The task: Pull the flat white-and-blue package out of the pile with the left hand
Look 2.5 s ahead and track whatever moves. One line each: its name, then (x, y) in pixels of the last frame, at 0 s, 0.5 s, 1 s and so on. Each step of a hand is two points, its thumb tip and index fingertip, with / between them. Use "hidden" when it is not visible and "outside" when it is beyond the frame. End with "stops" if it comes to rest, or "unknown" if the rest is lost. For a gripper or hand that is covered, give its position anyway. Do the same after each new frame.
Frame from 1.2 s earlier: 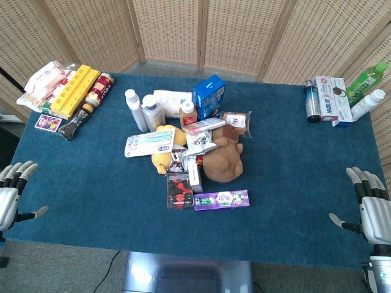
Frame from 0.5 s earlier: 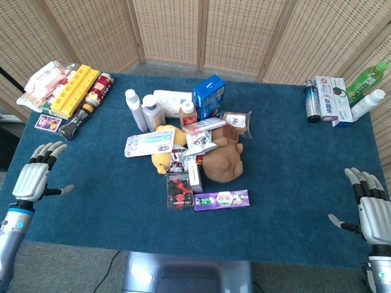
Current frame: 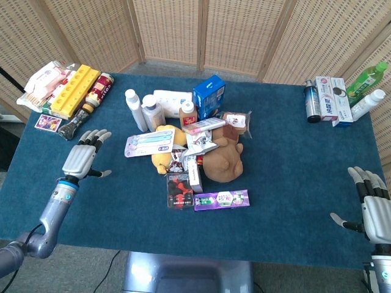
white-and-blue toothbrush package: (150, 143) (150, 143) (150, 144) (150, 146) (142, 149) (125, 144)
left robot hand: (111, 172)/(111, 133) (129, 166)/(130, 129) (141, 163)/(143, 129) (145, 162)/(146, 135) (137, 163)/(139, 138) (121, 160)/(124, 131)

